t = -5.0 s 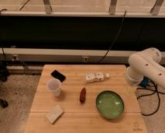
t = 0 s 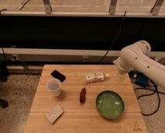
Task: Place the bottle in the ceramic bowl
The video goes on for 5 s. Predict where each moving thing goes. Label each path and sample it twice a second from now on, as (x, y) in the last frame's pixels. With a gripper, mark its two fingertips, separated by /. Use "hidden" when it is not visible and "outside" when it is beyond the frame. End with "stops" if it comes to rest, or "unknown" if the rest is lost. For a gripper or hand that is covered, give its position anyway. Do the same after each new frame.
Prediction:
robot's right gripper: (119, 82)/(114, 64) (117, 81)/(112, 63) (116, 80)/(110, 63) (114, 79)/(108, 62) (112, 79)/(106, 62) (111, 79)/(105, 63) (109, 79)/(103, 63) (108, 79)/(102, 63) (107, 79)/(100, 64) (105, 80)/(98, 65) (103, 80)/(96, 66)

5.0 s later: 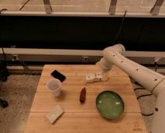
robot's right gripper: (103, 80)/(96, 66) (102, 81)/(95, 68) (101, 82)/(94, 69) (100, 83)/(93, 70) (100, 84)/(93, 71) (100, 84)/(93, 71) (101, 84)/(93, 71) (101, 84)/(93, 72) stops

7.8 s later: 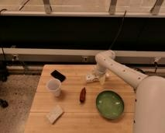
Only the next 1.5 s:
robot's right gripper: (100, 85)/(91, 74) (98, 84)/(90, 75) (95, 81)/(93, 79) (96, 77)/(95, 76)

